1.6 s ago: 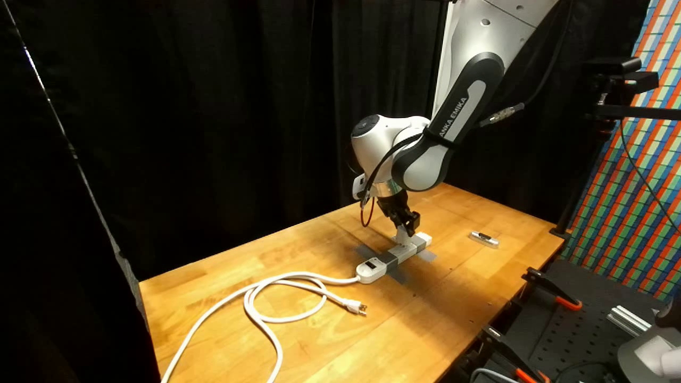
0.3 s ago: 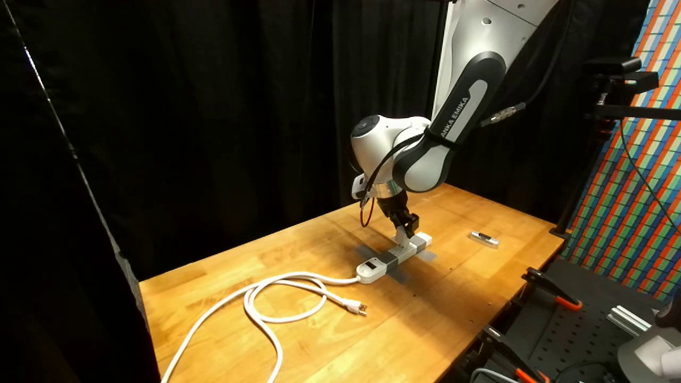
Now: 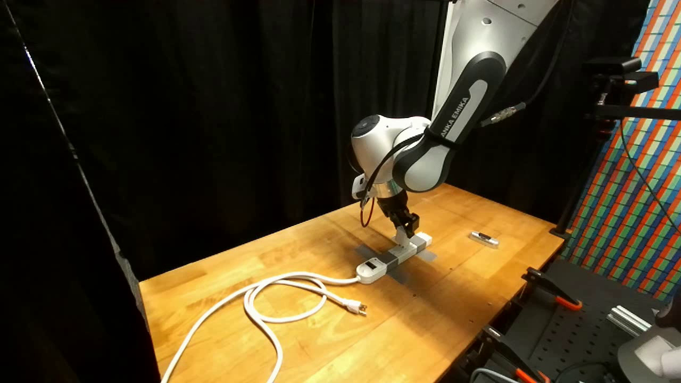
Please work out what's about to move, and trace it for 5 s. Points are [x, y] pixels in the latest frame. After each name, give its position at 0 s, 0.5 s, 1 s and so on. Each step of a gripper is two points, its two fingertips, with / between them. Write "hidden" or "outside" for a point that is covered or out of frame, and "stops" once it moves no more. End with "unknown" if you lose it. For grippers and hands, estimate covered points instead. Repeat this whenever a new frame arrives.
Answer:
white power adapter: [403, 235] [403, 235] [403, 235] [403, 235] [420, 240] [427, 234] [418, 218] [410, 219] [407, 224] [405, 228] [405, 233]
gripper: [399, 228]/[410, 235] [399, 228]/[410, 234] [399, 228]/[410, 234] [400, 228]/[411, 234] [418, 232]/[429, 239] [426, 226]/[437, 235] [417, 209]/[427, 218] [408, 210]/[419, 218] [403, 214]/[414, 221] [402, 223]/[413, 230] [402, 227]/[414, 233]

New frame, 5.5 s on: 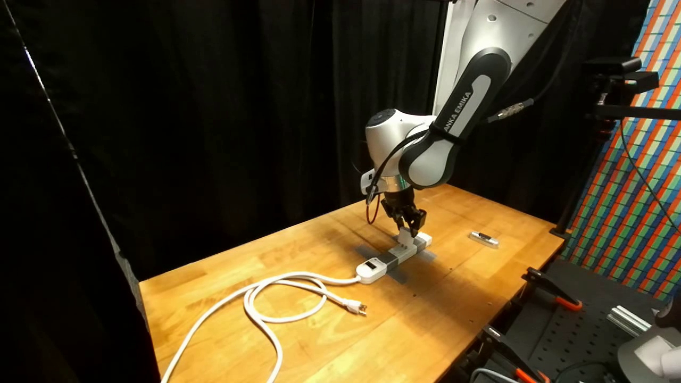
gripper: [402, 229]/[414, 234] [402, 230]/[413, 236] [400, 231]/[411, 238] [400, 231]/[411, 238] [400, 231]/[410, 237] [397, 244]/[414, 256] [392, 237]/[411, 256] [419, 221]/[435, 244] [439, 204]/[454, 222] [441, 188]/[446, 191] [421, 200]/[424, 202]

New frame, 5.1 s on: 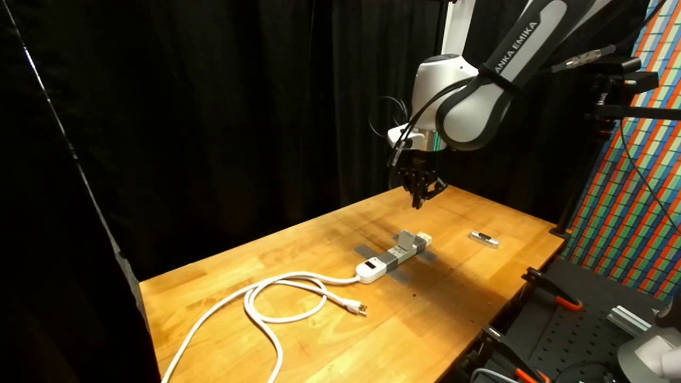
gripper: [415, 205]/[418, 207] [410, 176]/[413, 177] [407, 190]/[411, 192] [407, 196]/[410, 198] [410, 214]/[413, 215] [407, 224]/[410, 224] [404, 230]/[406, 230] [401, 230]/[403, 231] stops

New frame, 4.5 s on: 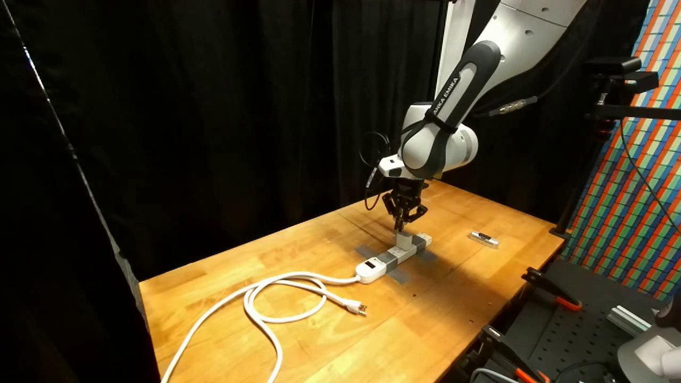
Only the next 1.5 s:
gripper: [397, 228]/[400, 230] [399, 232]/[402, 233] [399, 233]/[402, 235] [404, 222]/[422, 232]

